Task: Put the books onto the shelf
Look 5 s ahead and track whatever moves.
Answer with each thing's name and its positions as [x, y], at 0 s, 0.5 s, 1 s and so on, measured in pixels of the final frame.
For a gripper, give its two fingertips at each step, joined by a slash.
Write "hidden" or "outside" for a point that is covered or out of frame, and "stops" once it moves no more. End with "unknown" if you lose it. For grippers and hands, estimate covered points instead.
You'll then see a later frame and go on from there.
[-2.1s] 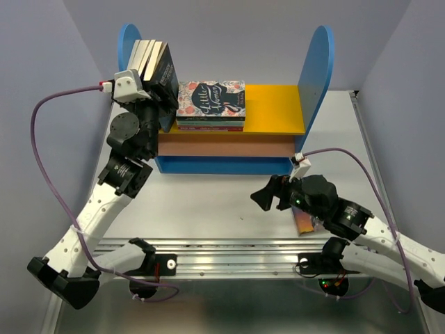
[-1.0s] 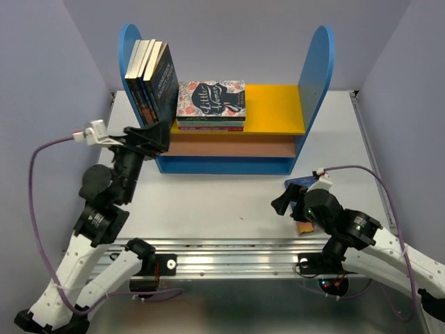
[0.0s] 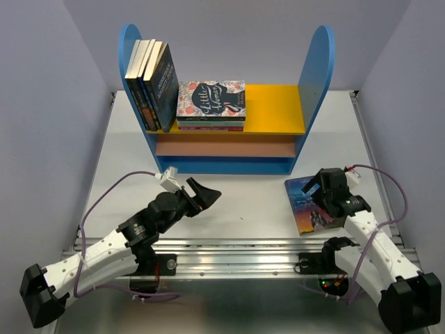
blue Jane Eyre book: [314, 202] [306, 204] [298, 205] [291, 206] [289, 206] [289, 206] [289, 206] [290, 205] [287, 200] [289, 200] [287, 195]
robot's left gripper: [205, 200]/[219, 192] [207, 203]/[221, 196] [208, 205]/[223, 198] [209, 210]/[225, 202] [234, 200]/[253, 197] [264, 208]/[281, 210] [270, 206]/[274, 207] [269, 206]/[274, 207] [269, 206]/[274, 207] [271, 206]/[274, 206] [257, 191]/[277, 194]
robot's right gripper: [307, 189]/[325, 204] [322, 184]/[337, 202] [310, 189]/[324, 206] [290, 199]/[307, 213] [292, 199]/[310, 214] [293, 196]/[310, 211] [292, 196]/[308, 211] [291, 194]/[308, 207] [284, 193]/[297, 201] [296, 200]/[296, 200] [293, 194]/[294, 194]

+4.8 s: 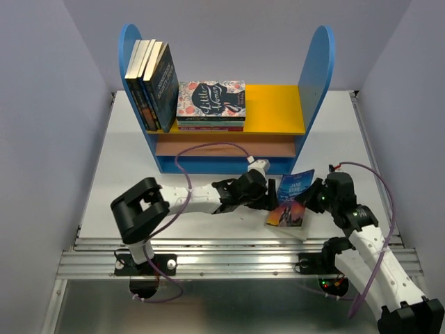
blue Jane Eyre book: [290, 199] [283, 189] [277, 183] [277, 191] [277, 196] [275, 199] [269, 197] [259, 182] [241, 149] [225, 90] [188, 68]
robot's left gripper: [262, 202]/[278, 205] [241, 195]/[258, 198] [236, 193]/[249, 198] [244, 190]/[255, 198] [251, 188]/[257, 200] [257, 186]/[262, 197] [256, 186]/[258, 189] [248, 190]/[252, 194] [228, 147]/[233, 152] [211, 87]/[221, 91] [180, 66]/[192, 68]
robot's right gripper: [295, 198]/[296, 199] [287, 188]/[288, 188] [283, 183]/[284, 183] [285, 189]/[285, 188] [287, 196]/[287, 195] [283, 196]/[283, 195] [278, 190]/[278, 189] [276, 186]/[282, 176] [289, 173]/[305, 169] [290, 174]/[308, 173] [289, 175]/[307, 174]

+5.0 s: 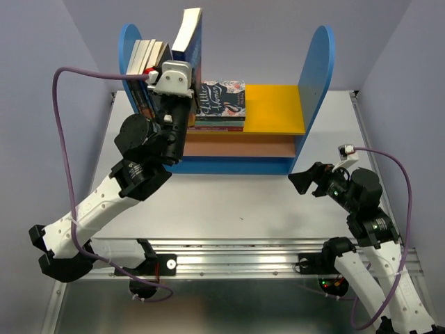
blue Jane Eyre book: [188, 68] [181, 72] [174, 76] [169, 78] [167, 80] [167, 84] [166, 85] [165, 87] [165, 93] stops
robot's left gripper: [179, 66]/[191, 67] [148, 59]/[160, 59] [162, 73]/[172, 73] [160, 81]/[170, 81] [158, 83]/[168, 83] [157, 87]/[167, 87] [158, 89]/[167, 88] [153, 90]/[174, 89] [150, 89]/[174, 88] [130, 89]/[164, 86] [134, 104]/[165, 107]
robot's right gripper: [289, 175]/[307, 174] [289, 175]/[307, 174] [288, 177]/[306, 174] [286, 179]/[303, 176] [285, 180]/[302, 176] [284, 181]/[300, 177] [283, 181]/[299, 177] [283, 182]/[299, 178] [282, 183]/[298, 179] [281, 184]/[296, 180] [279, 186]/[293, 180]

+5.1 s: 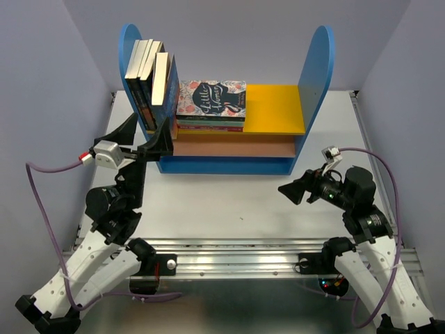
blue Jane Eyre book: [165, 95] [170, 94] [168, 92] [166, 89] [165, 87] [166, 87] [166, 89] [166, 89] [165, 89] [165, 87] [165, 84]
robot's left gripper: [136, 112]/[166, 116] [166, 115]/[181, 117] [163, 113]/[172, 113] [159, 108]/[168, 107] [157, 106]/[167, 105] [158, 103]/[167, 101] [135, 113]/[164, 109] [162, 118]/[162, 118] [166, 112]/[166, 112] [160, 108]/[160, 108] [158, 105]/[158, 105]
robot's right gripper: [278, 187]/[292, 181] [277, 188]/[290, 182] [277, 188]/[290, 182] [277, 188]/[290, 182] [276, 188]/[290, 182] [276, 188]/[290, 182] [275, 190]/[287, 184] [273, 192]/[285, 186] [273, 192]/[285, 186] [274, 192]/[286, 186] [277, 191]/[289, 184]

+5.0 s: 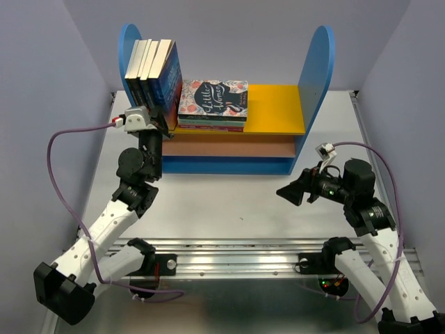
robot's left gripper: [158, 105]/[158, 105] [150, 107]/[150, 107] [159, 108]/[159, 108] [159, 107]/[159, 107] [128, 126]/[150, 117] [115, 152]/[132, 130] [98, 147]/[114, 124] [108, 128]/[124, 109] [120, 117]/[136, 101] [130, 116]/[144, 101] [132, 117]/[147, 104]
robot's right gripper: [277, 191]/[289, 184] [277, 191]/[289, 183] [277, 191]/[289, 183] [277, 192]/[290, 184] [281, 176]/[293, 169] [273, 142]/[275, 141] [253, 131]/[255, 130] [263, 113]/[267, 112] [250, 113]/[255, 111] [243, 115]/[246, 114] [238, 112]/[241, 111]

